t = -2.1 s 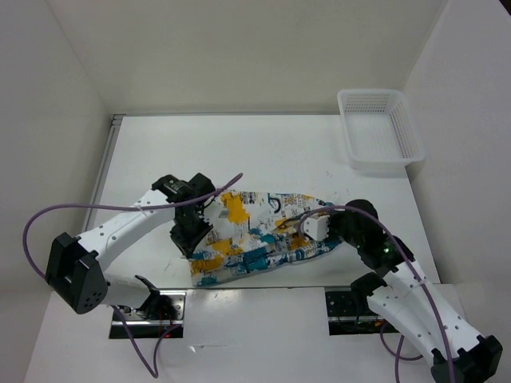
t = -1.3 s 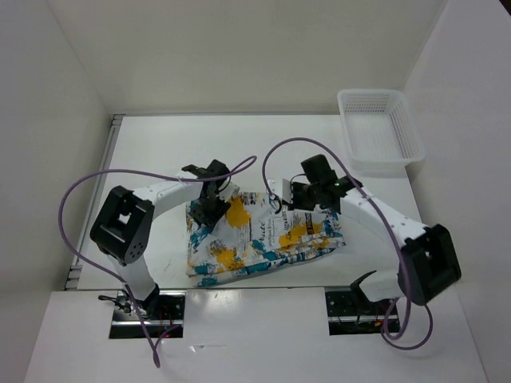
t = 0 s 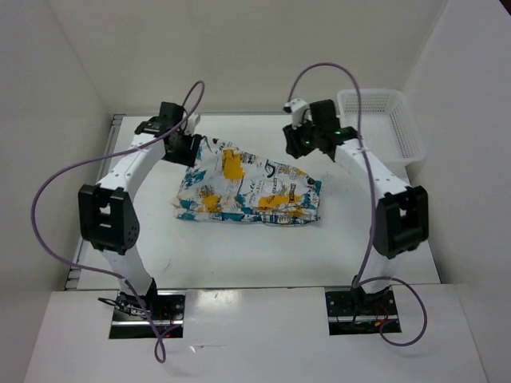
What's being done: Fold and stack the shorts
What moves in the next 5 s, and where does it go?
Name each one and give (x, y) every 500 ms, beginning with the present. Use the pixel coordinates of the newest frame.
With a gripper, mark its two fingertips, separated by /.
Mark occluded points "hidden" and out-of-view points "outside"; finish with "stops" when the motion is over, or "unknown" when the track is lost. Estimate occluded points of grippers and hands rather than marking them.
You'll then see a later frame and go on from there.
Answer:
robot's left gripper: (177, 162)/(193, 166) (168, 197)/(181, 197) (176, 203)/(183, 203) (182, 204)/(182, 204) (179, 190)/(179, 190) (178, 194)/(178, 193) (175, 203)/(175, 203) (171, 222)/(179, 222) (156, 207)/(169, 207) (160, 194)/(173, 195) (175, 183)/(188, 185)
robot's right gripper: (287, 151)/(294, 147) (303, 205)/(313, 205) (303, 203)/(317, 204) (306, 209)/(313, 210) (313, 195)/(313, 195) (317, 198)/(317, 198) (327, 210)/(327, 210) (327, 210)/(338, 203) (309, 204)/(323, 204) (307, 215)/(316, 216) (311, 211)/(311, 211)

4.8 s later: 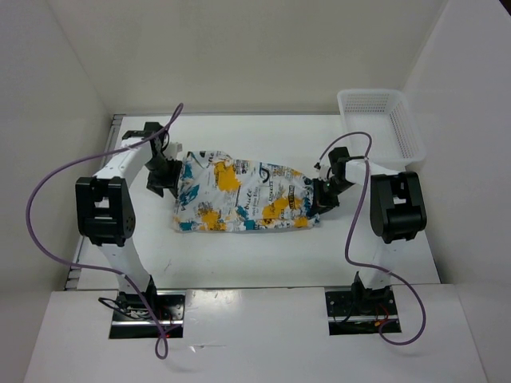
white, teal and yellow printed shorts: (240, 195) (240, 194) (241, 193) (242, 195) (242, 194) (243, 192) (248, 187) (256, 178) (265, 174) (262, 176) (256, 182)
robot's left gripper: (164, 196)/(177, 196) (193, 163)/(206, 167) (186, 154)/(195, 155) (177, 159)/(177, 159) (185, 142)/(203, 147) (234, 176)/(248, 184) (244, 171)/(258, 178) (204, 155)/(224, 162) (209, 181)/(220, 184) (231, 184)/(233, 185) (232, 183)/(234, 183)
robot's right gripper: (311, 215)/(311, 215) (311, 207)/(311, 207) (313, 205)/(313, 205) (315, 204)/(315, 204) (315, 203)/(315, 203) (315, 190)/(315, 190) (320, 189)/(320, 189) (324, 170)/(324, 170) (334, 159)/(334, 159) (291, 143)/(291, 143) (249, 166)/(249, 166)

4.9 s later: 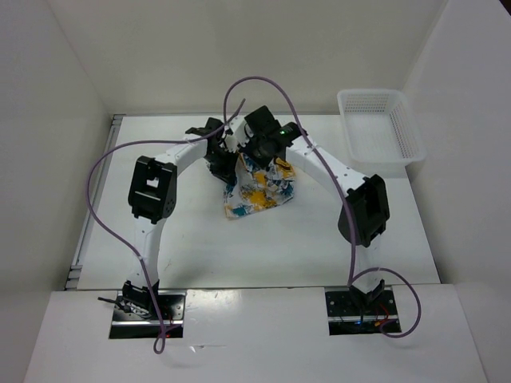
white, teal and yellow printed shorts: (259, 182) (245, 183) (237, 183) (226, 182) (223, 180) (223, 180) (222, 180) (226, 176) (229, 174) stops
robot's left gripper: (232, 183)/(234, 184) (222, 182)/(225, 183) (214, 180)/(217, 180) (172, 172)/(190, 173) (169, 158)/(188, 159) (187, 160)/(203, 161) (201, 170)/(202, 170) (213, 149)/(214, 149) (214, 146)/(215, 146) (209, 156)/(213, 156) (209, 148)/(214, 149)
robot's right gripper: (256, 163)/(256, 163) (234, 174)/(234, 174) (219, 175)/(219, 175) (202, 184)/(206, 176) (196, 179)/(202, 167) (250, 197)/(253, 191) (249, 207)/(252, 200) (252, 210)/(254, 207) (257, 204)/(258, 202) (255, 150)/(267, 140) (253, 160)/(265, 155)

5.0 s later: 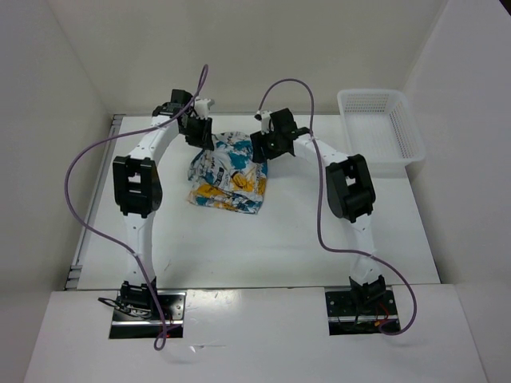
white, teal and yellow printed shorts: (230, 174) (230, 174) (230, 174) (231, 175) (235, 183) (239, 188) (240, 188) (240, 190) (240, 191) (243, 188) (245, 184)
robot's left gripper: (209, 148)/(214, 149) (198, 139)/(217, 142) (201, 130)/(219, 134) (213, 147)/(215, 147) (207, 160)/(209, 161) (210, 165)/(215, 166) (211, 165)/(215, 166) (211, 165)/(216, 166) (213, 165)/(215, 166) (212, 170)/(212, 170) (205, 165)/(219, 168)
robot's right gripper: (253, 160)/(265, 155) (249, 145)/(261, 140) (257, 169)/(268, 165) (262, 171)/(262, 171) (274, 181)/(278, 180) (258, 134)/(266, 130) (234, 159)/(241, 149) (239, 163)/(242, 158) (244, 167)/(245, 166) (243, 157)/(243, 157) (243, 154)/(250, 146)

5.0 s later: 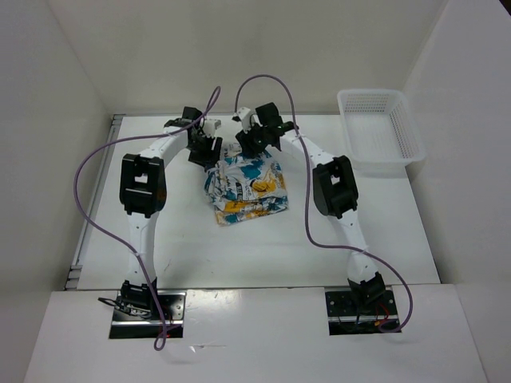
robot's left gripper: (205, 165)/(219, 168) (198, 148)/(215, 150) (213, 174)/(218, 175) (215, 163)/(220, 163) (215, 162)/(220, 163) (215, 166)/(221, 167) (217, 169)/(220, 169) (210, 160)/(227, 164) (185, 120)/(209, 126) (127, 159)/(154, 159) (119, 164)/(148, 163)
robot's right gripper: (243, 154)/(250, 146) (261, 137)/(270, 131) (278, 198)/(284, 193) (273, 206)/(276, 203) (265, 142)/(273, 137) (266, 158)/(272, 156) (270, 150)/(270, 150) (267, 149)/(280, 144) (293, 120)/(312, 110) (338, 151)/(362, 141) (352, 165)/(379, 156)

